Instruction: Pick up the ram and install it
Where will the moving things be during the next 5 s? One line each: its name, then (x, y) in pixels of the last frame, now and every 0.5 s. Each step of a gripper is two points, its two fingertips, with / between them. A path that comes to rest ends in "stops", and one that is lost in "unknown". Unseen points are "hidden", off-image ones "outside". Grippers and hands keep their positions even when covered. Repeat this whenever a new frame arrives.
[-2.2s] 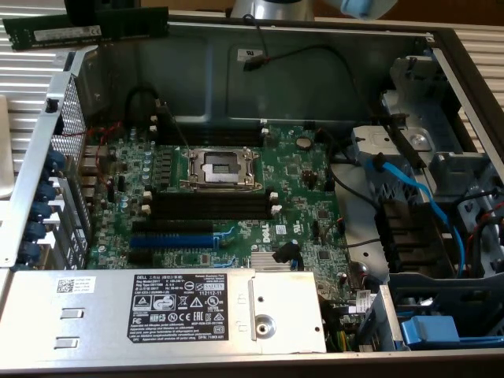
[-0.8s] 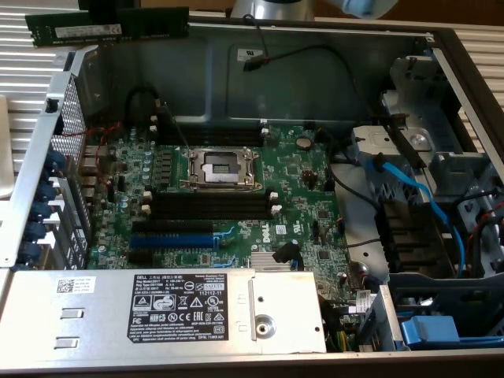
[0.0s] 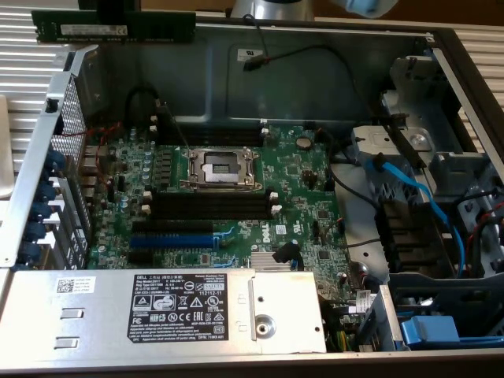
green RAM stick: (114, 27) (133, 27) (149, 27) (161, 27) (163, 27) (167, 29) (175, 32) (182, 34) (187, 38) (189, 42) (190, 42)
gripper: (109, 24)/(110, 25) (130, 24)/(130, 26) (145, 25)/(146, 26) (154, 25)/(154, 26) (156, 25)/(156, 26) (158, 25)/(158, 26) (163, 26)/(163, 27) (175, 29)/(174, 30) (179, 36)/(179, 37) (181, 38)/(181, 40) (183, 37)/(183, 38)

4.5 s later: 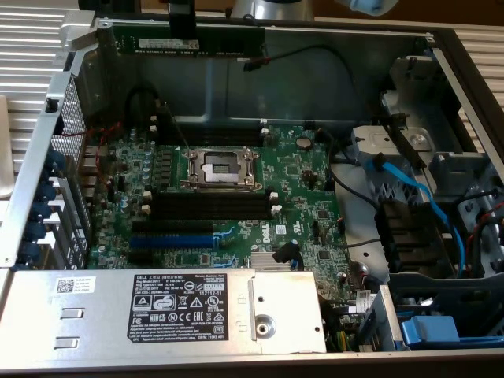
green RAM stick: (189, 42) (190, 42) (191, 45) (195, 54) (203, 64) (208, 74) (212, 81) (213, 86) (213, 91) (212, 106) (212, 124)
gripper: (181, 38)/(181, 40) (183, 37)/(183, 38) (183, 42)/(183, 43) (185, 53)/(185, 55) (195, 62)/(195, 64) (196, 72)/(196, 73) (206, 79)/(206, 81) (206, 82)/(206, 84) (206, 88)/(206, 89) (205, 100)/(205, 102) (206, 121)/(206, 123)

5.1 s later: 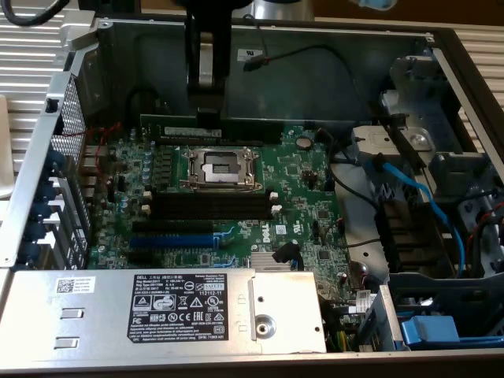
green RAM stick: (212, 129) (224, 134) (227, 138) (223, 141) (221, 144) (218, 148) (218, 155) (217, 164) (216, 172) (216, 178) (216, 183)
gripper: (207, 126)/(207, 127) (223, 134)/(223, 135) (221, 134)/(221, 136) (217, 139)/(217, 140) (217, 141)/(217, 142) (212, 146)/(212, 147) (212, 153)/(212, 154) (212, 164)/(212, 165) (212, 172)/(212, 174) (212, 179)/(212, 180) (212, 184)/(212, 185)

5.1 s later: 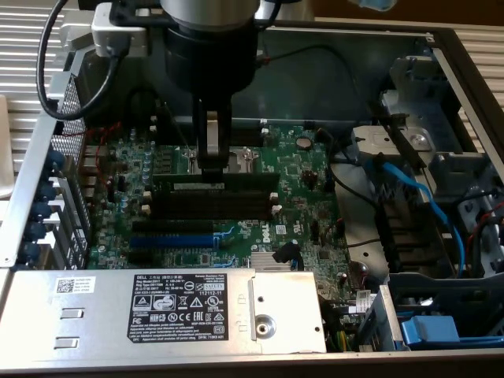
green RAM stick: (216, 183) (215, 187) (214, 190) (212, 192) (211, 193) stops
gripper: (212, 185)/(212, 186) (211, 191)/(212, 193) (210, 192)/(210, 194) (209, 194)/(209, 196) (207, 195)/(207, 197) stops

